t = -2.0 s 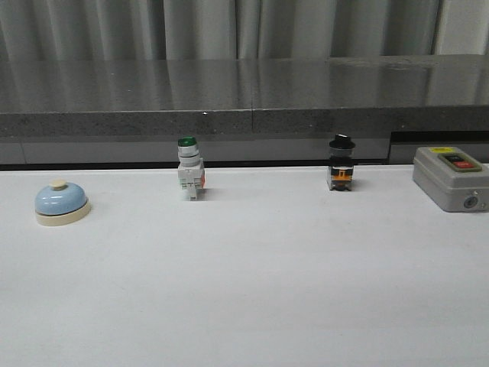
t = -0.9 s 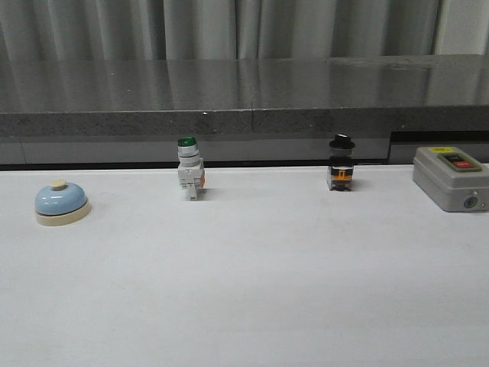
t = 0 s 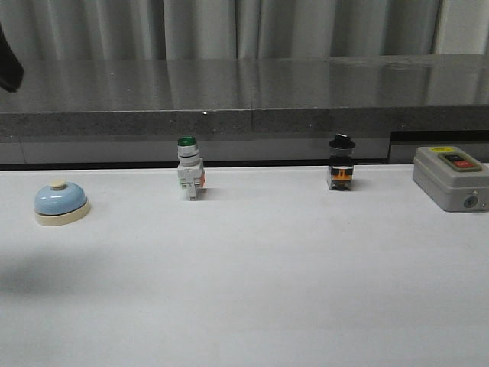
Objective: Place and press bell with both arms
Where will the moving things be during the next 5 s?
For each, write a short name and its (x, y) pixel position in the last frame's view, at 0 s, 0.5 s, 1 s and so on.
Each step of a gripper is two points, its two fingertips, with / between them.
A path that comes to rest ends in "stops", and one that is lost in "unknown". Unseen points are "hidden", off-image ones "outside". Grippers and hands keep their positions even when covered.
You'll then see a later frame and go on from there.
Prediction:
blue bell with cream base: (62, 203) (62, 203) (62, 203) (62, 202) (63, 202) (87, 154) (167, 139) (237, 194) (245, 235) (245, 239) (245, 240)
robot's left gripper: outside/(6, 93) (28, 163)/(76, 161) (52, 198)/(96, 197) (44, 202)/(89, 203) (46, 212)/(81, 213) (60, 165)/(93, 166) (143, 131)/(176, 136) (229, 201)/(264, 216) (228, 238)/(264, 256) (226, 235)/(268, 256) (246, 180)/(283, 193)

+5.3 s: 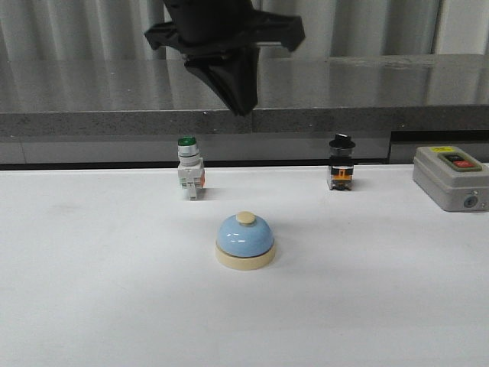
robot's left gripper: (245, 114)/(250, 115) (149, 28)/(149, 28) outside outside outside outside outside outside stops

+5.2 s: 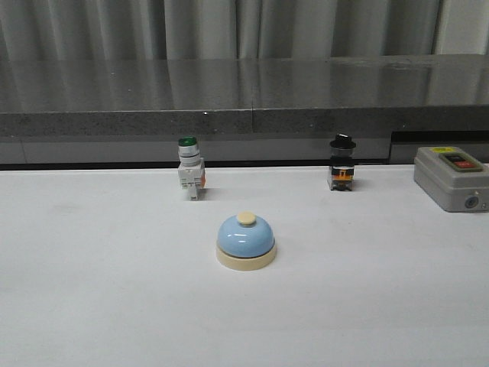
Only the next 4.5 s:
robot's right gripper: outside (355, 77)/(355, 77) (262, 160)/(262, 160) (248, 220)/(248, 220) (261, 188)/(261, 188) (424, 134)/(424, 134) outside outside outside outside

